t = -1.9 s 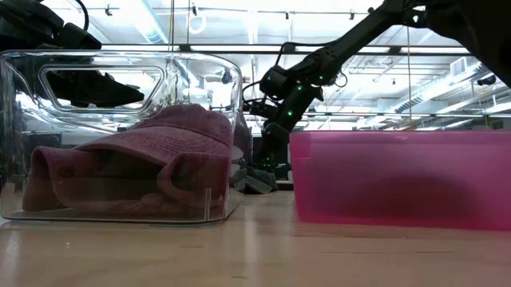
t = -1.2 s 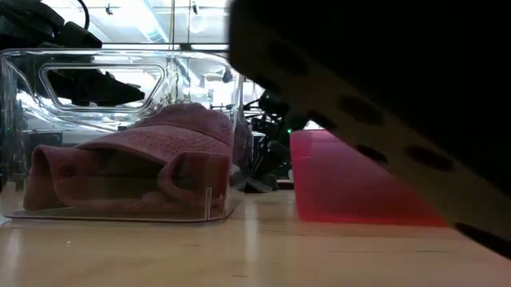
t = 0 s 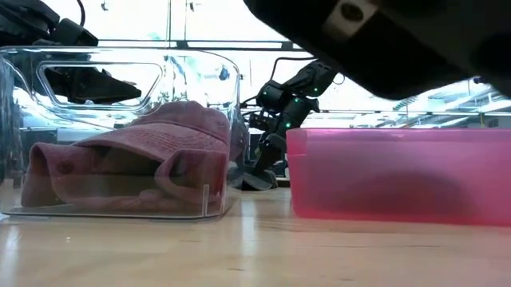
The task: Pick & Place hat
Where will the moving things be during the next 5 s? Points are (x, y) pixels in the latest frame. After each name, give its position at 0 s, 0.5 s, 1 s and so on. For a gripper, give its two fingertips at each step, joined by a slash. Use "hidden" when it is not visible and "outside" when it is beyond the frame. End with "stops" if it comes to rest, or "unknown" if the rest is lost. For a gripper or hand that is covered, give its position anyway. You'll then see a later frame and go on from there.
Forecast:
dark grey cap: (245, 177) (245, 177) (247, 175) (250, 164) (253, 147) (278, 122) (291, 108) (301, 97) (312, 87) (334, 84) (355, 81)
robot's right gripper: (256, 173)/(256, 172) (255, 171)/(255, 170) (257, 168)/(257, 168) (259, 144)/(259, 144) (261, 124)/(261, 124) (297, 102)/(297, 102) (321, 85)/(321, 85) (329, 77)/(329, 77) (337, 73)/(337, 73) (364, 74)/(364, 74) (392, 71)/(392, 71)

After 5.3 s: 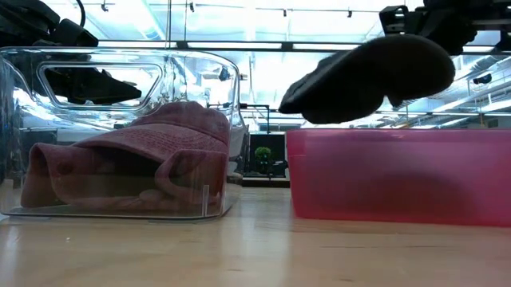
dark grey cap: (367, 80) (363, 106) (359, 133) (358, 143) (358, 143) (358, 143) (359, 151) stops
robot's right gripper: (393, 69)/(393, 69) (402, 107)/(402, 107) (407, 149)/(407, 149) (407, 126)/(396, 128) (350, 30)/(338, 38) (327, 47)/(321, 54) (331, 168)/(324, 169) (333, 171)/(325, 173) (325, 114)/(318, 120) (322, 73)/(317, 79) (336, 50)/(329, 59)

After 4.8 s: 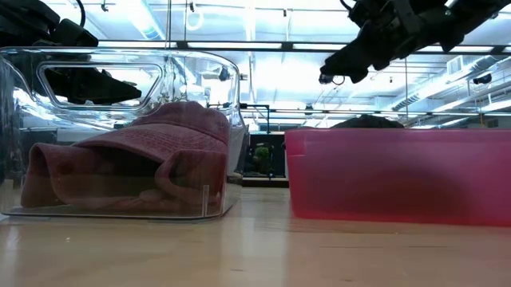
robot's right gripper: (330, 64)/(325, 72) (349, 29)/(340, 40) (377, 11)/(368, 21) (417, 4)/(409, 14) (401, 47)/(395, 54) (394, 83)/(391, 85) stops

